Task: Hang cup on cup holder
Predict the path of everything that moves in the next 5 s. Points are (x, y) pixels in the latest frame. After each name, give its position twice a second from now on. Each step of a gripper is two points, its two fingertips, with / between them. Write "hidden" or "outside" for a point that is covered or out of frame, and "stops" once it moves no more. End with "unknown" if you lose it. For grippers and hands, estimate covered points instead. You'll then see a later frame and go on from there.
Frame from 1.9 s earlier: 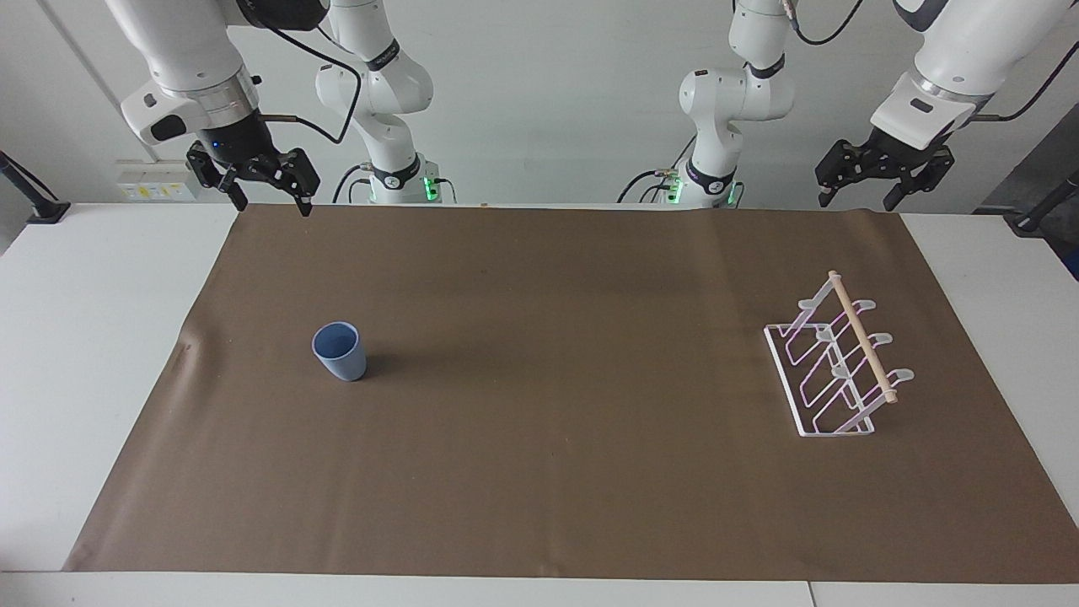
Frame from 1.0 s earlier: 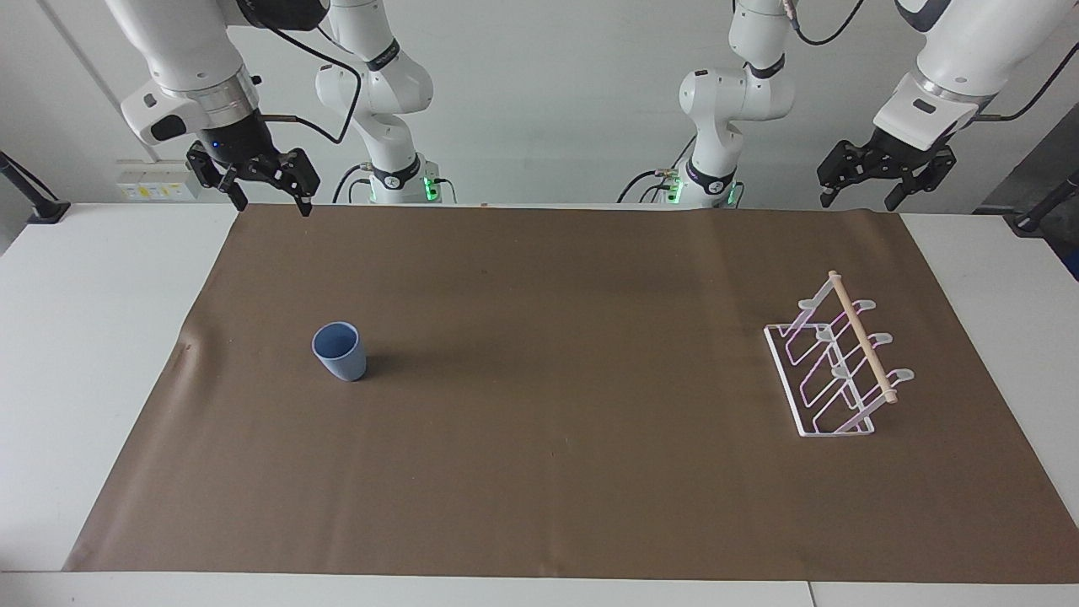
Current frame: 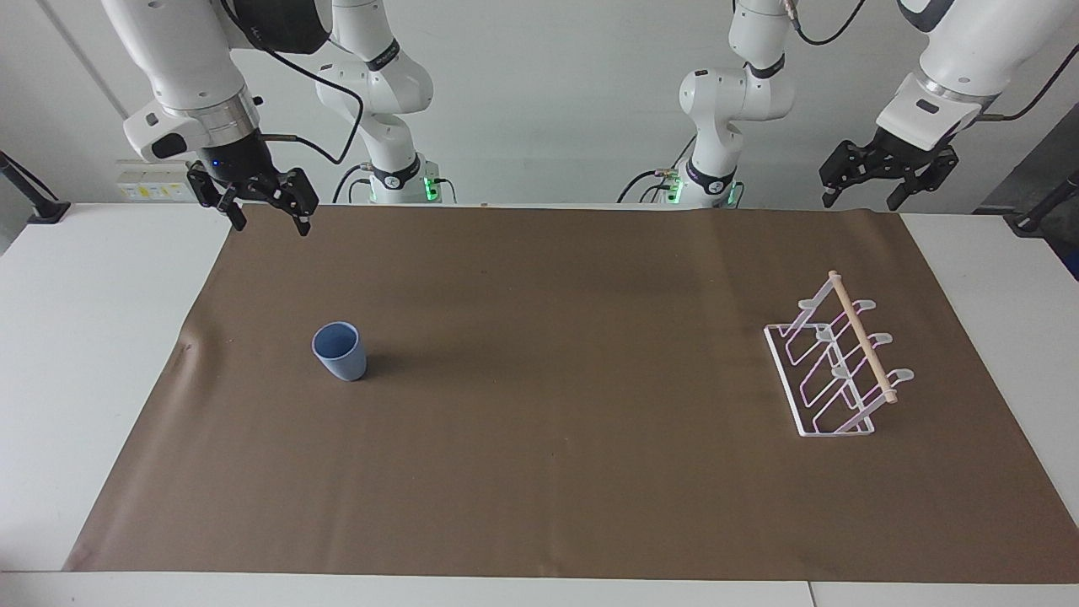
blue cup: (341, 351) (341, 351) (341, 351) (341, 351) (341, 351) (341, 352) (373, 318) (428, 284) (490, 242) (520, 222) (544, 232)
robot's left gripper: (831, 202)/(892, 204) (831, 202)/(892, 204) (833, 202)/(893, 204) (833, 202)/(893, 204) (833, 202)/(893, 204) (833, 202)/(893, 204) (833, 202)/(893, 204) (809, 206)/(862, 205) (759, 219)/(793, 205) (714, 235)/(717, 201) (672, 245)/(659, 198)
robot's right gripper: (243, 227)/(302, 232) (249, 282)/(306, 284) (276, 344)/(328, 344) (288, 351)/(339, 343) (306, 352)/(327, 349) (313, 353)/(316, 353) (341, 323)/(343, 322) (413, 286)/(415, 285) (470, 251)/(471, 249) (495, 249)/(495, 247) (534, 250)/(535, 248)

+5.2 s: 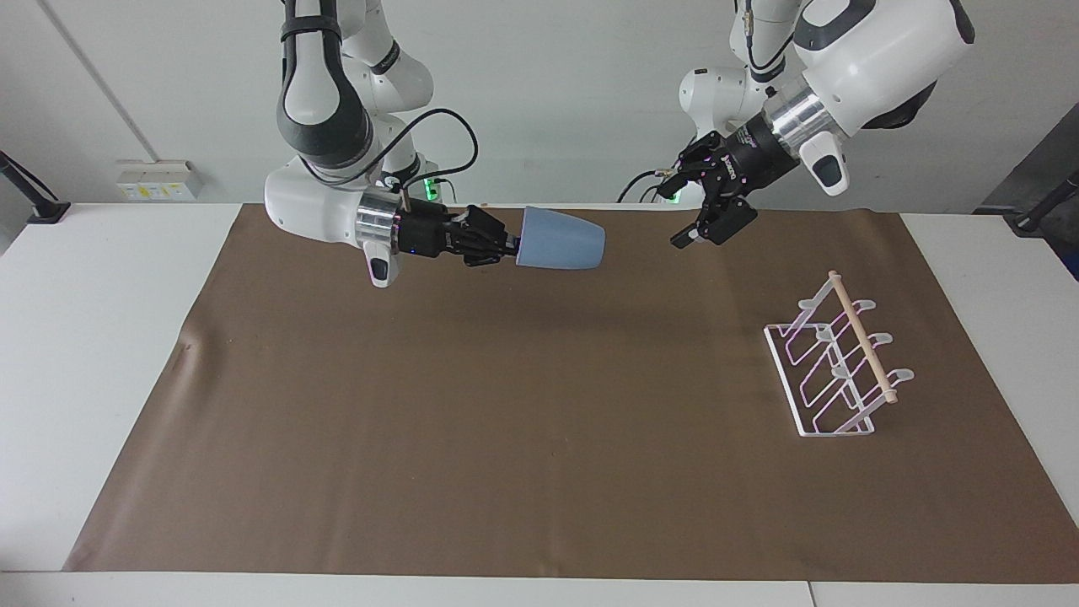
blue cup: (560, 239) (563, 236) (563, 235) (563, 232) (561, 231) (558, 231) (562, 233) (570, 241) (617, 272) (723, 307) (786, 330)
robot's left gripper: (654, 258)/(640, 209) (613, 270)/(601, 219) (592, 262)/(582, 212) (578, 261)/(569, 211) (574, 260)/(565, 219) (570, 257)/(563, 218) (580, 266)/(575, 229) (613, 288)/(615, 257) (660, 307)/(669, 280) (735, 329)/(753, 304) (789, 346)/(811, 323)
robot's right gripper: (535, 249)/(535, 248) (537, 247)/(538, 246) (537, 246)/(537, 244) (537, 244)/(537, 243) (536, 244)/(536, 243) (533, 250)/(535, 241) (513, 263)/(521, 235) (455, 287)/(479, 262) (370, 316)/(416, 297) (309, 313)/(366, 305) (267, 264)/(325, 264)

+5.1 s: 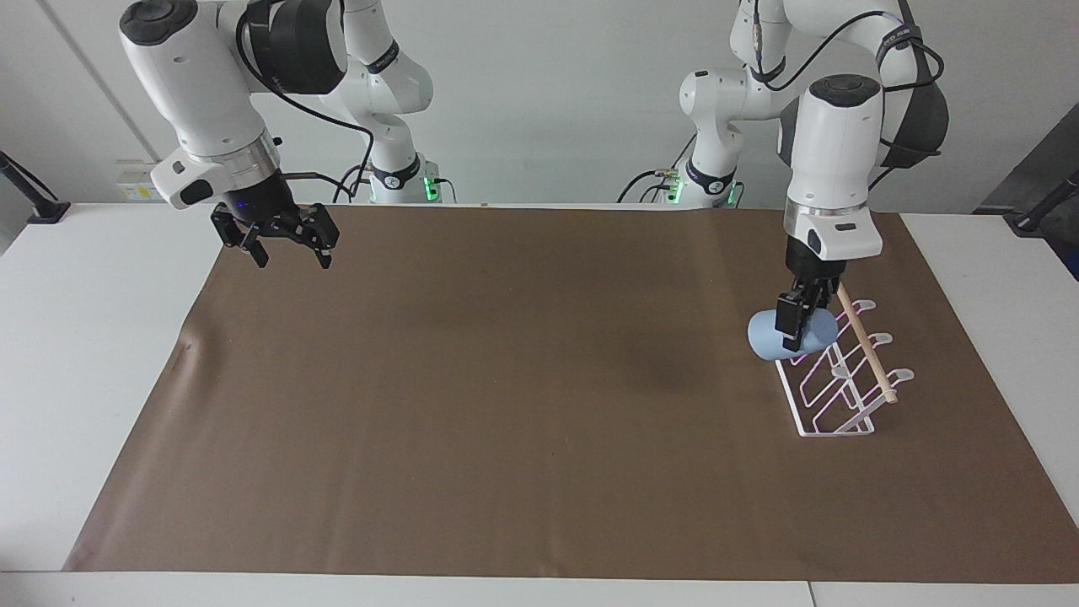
blue cup: (792, 332) (848, 355) (856, 369) (841, 371) (836, 379) (824, 390) stops
robot's left gripper: (796, 348)/(818, 325) (856, 368)/(879, 344) (856, 383)/(881, 360) (843, 385)/(869, 363) (842, 384)/(871, 359) (846, 375)/(878, 347) (767, 342)/(810, 318) (742, 299)/(795, 286) (799, 242)/(859, 242) (799, 228)/(859, 230) (823, 222)/(884, 227)
robot's right gripper: (266, 263)/(325, 264) (267, 262)/(325, 264) (266, 262)/(324, 264) (237, 260)/(296, 265) (227, 256)/(285, 263) (228, 249)/(286, 254) (228, 249)/(286, 254) (227, 247)/(285, 252) (220, 229)/(280, 234) stops

